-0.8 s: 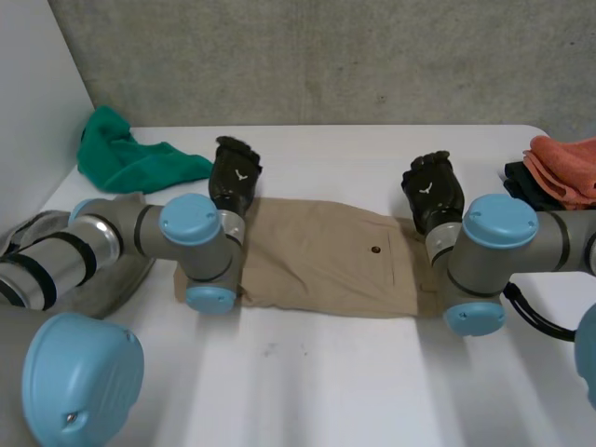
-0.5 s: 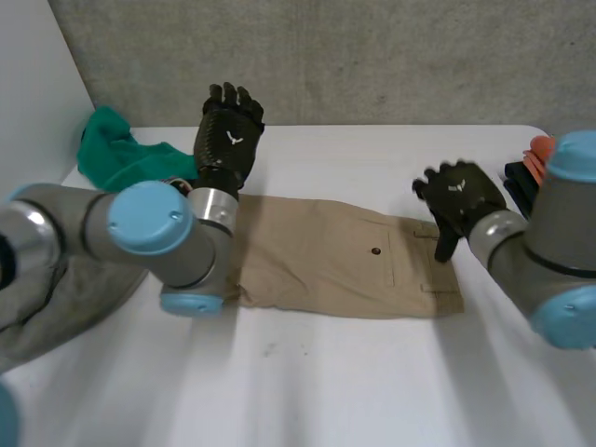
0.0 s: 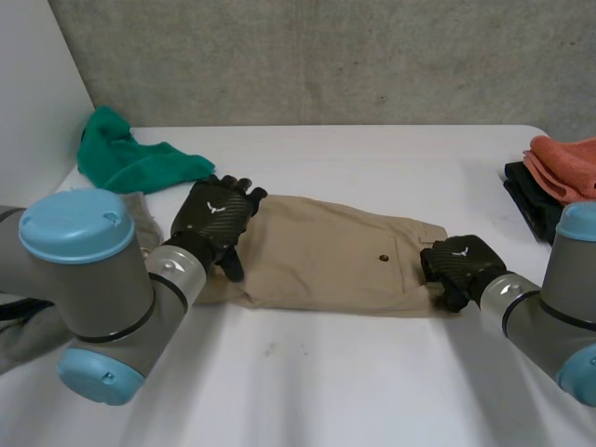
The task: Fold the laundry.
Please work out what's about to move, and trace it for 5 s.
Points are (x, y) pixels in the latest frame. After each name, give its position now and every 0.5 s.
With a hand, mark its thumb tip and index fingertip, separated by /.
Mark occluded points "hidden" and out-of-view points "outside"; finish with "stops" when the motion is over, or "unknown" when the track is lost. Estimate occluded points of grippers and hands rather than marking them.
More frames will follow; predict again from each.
tan shorts: (322, 256) (361, 270) (304, 269) (307, 277) (305, 277) (303, 277) (303, 277) (303, 277) (323, 257) (361, 212) (501, 111)
left robot hand: (237, 277)/(264, 193) (217, 254)/(241, 160) (168, 239)/(183, 143) (277, 252)/(304, 172) (285, 249)/(333, 164) (292, 246)/(361, 156) (292, 256)/(359, 168) (291, 264)/(359, 176) (285, 257)/(353, 168) (279, 243)/(345, 152) (281, 222)/(346, 125)
right robot hand: (451, 307)/(427, 276) (515, 247)/(480, 198) (279, 298)/(224, 247) (362, 269)/(336, 193) (351, 322)/(319, 239) (339, 375)/(303, 285) (334, 319)/(305, 243) (339, 340)/(309, 258) (354, 288)/(336, 222) (389, 211)/(383, 159) outside

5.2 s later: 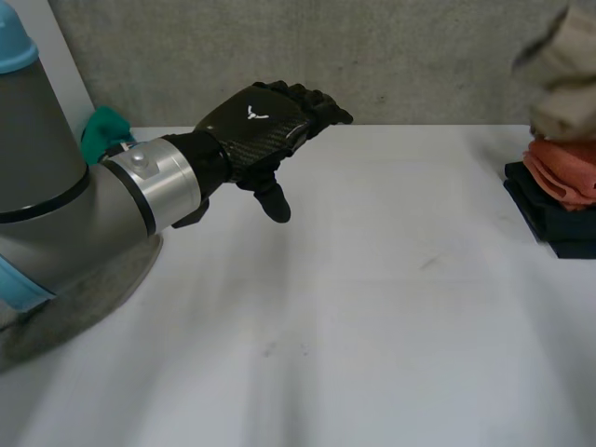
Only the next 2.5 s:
tan shorts: (564, 82) (562, 163) (558, 170) stops
grey garment: (73, 276) (73, 276) (73, 276) (73, 276) (71, 256) (69, 237)
left robot hand: (283, 219)/(350, 120) (294, 234)/(364, 135) (293, 224)/(365, 121) (104, 132)/(121, 23) (102, 141)/(117, 61) (101, 149)/(114, 98)
right robot hand: outside outside outside (485, 122)/(466, 13) (462, 218)/(428, 124) (439, 314)/(391, 236)

